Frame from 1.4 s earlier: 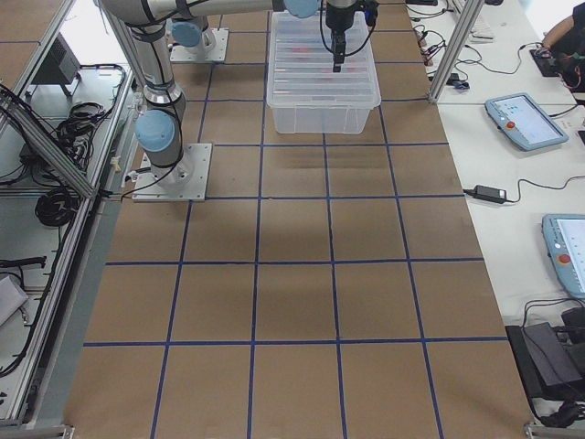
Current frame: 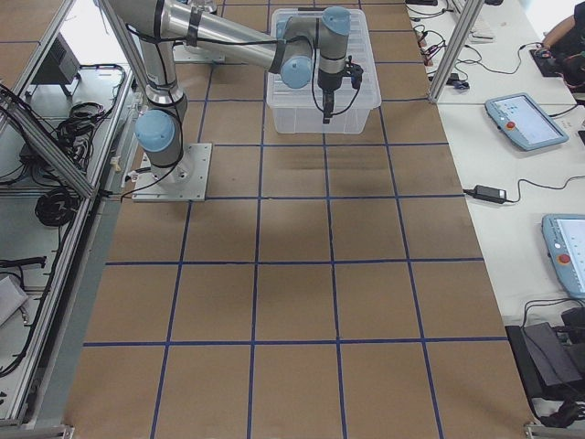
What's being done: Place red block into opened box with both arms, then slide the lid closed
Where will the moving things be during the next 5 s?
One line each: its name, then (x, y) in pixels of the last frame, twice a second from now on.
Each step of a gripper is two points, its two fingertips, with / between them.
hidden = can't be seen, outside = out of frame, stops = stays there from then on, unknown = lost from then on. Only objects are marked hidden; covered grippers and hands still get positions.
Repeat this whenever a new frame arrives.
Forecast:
clear plastic lid: (323, 57) (323, 67) (324, 76) (325, 84) (325, 90) stops
robot's left gripper: outside (316, 3)/(312, 12) (316, 14)/(314, 23) (316, 19)/(315, 26) (318, 19)/(317, 22) outside outside outside/(333, 2) (329, 15)/(330, 19) (324, 31)/(324, 36) (322, 42)/(323, 46)
robot's right gripper: (325, 105)/(326, 122) (328, 117)/(328, 135) (330, 130)/(331, 147) (331, 140)/(333, 158) (332, 145)/(335, 164) (332, 148)/(335, 168) (335, 142)/(338, 161) (336, 108)/(340, 128) (324, 69)/(325, 88) (322, 66)/(322, 86) (322, 64)/(322, 84)

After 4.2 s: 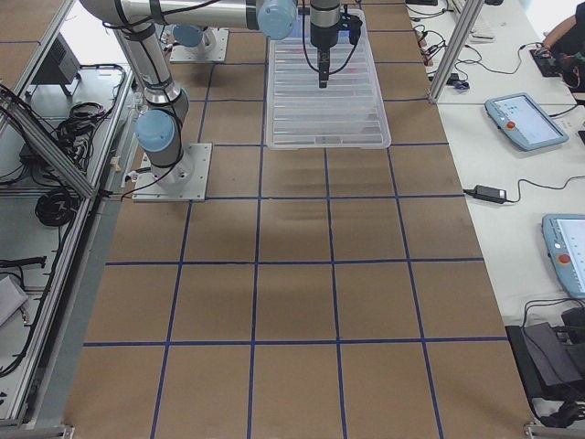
clear plastic lid: (325, 91) (325, 91) (325, 91) (325, 91) (325, 91) (325, 91) (325, 91) (325, 91) (325, 89) (326, 81) (326, 73)
robot's left gripper: (327, 21)/(327, 25) (322, 35)/(323, 40) (321, 44)/(322, 48) (323, 44)/(324, 51) (327, 19)/(329, 30) outside/(327, 9) outside outside stops
robot's right gripper: (323, 68)/(323, 87) (322, 65)/(322, 84) (321, 64)/(321, 84) (321, 64)/(321, 84) (323, 65)/(322, 85) (329, 81)/(327, 103) (326, 124)/(325, 148) (323, 153)/(323, 177) (321, 155)/(321, 179) (323, 148)/(324, 170) (327, 135)/(328, 156)

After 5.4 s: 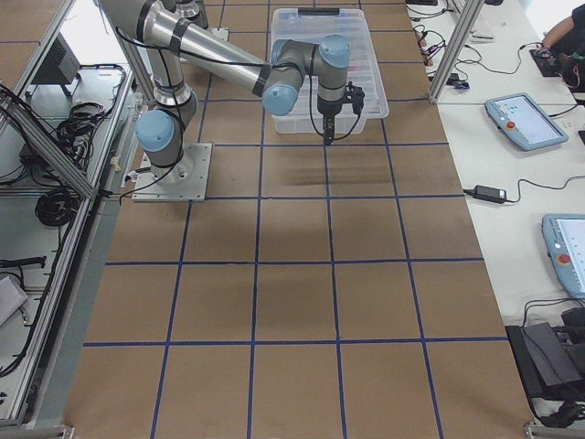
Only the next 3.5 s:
robot's right gripper: (327, 123)/(327, 144) (326, 116)/(326, 136) (325, 113)/(326, 132) (327, 108)/(328, 127) (329, 75)/(331, 93) (322, 50)/(322, 68) stops

